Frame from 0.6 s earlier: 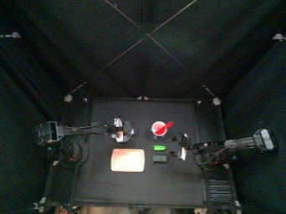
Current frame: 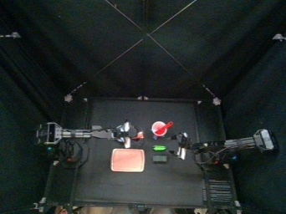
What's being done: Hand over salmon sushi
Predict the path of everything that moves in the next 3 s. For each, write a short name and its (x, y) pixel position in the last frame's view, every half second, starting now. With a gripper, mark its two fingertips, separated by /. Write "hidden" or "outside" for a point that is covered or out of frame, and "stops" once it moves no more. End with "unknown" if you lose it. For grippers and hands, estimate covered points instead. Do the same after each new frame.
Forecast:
salmon sushi: (138, 135) (149, 144) (156, 148) (157, 149) stops
robot's left gripper: (141, 132)/(141, 141) (150, 140)/(150, 150) (158, 145)/(157, 155) (161, 148)/(159, 158) stops
robot's right gripper: (167, 151)/(168, 140) (165, 151)/(167, 141) (163, 153)/(164, 142) (162, 154)/(163, 144) stops

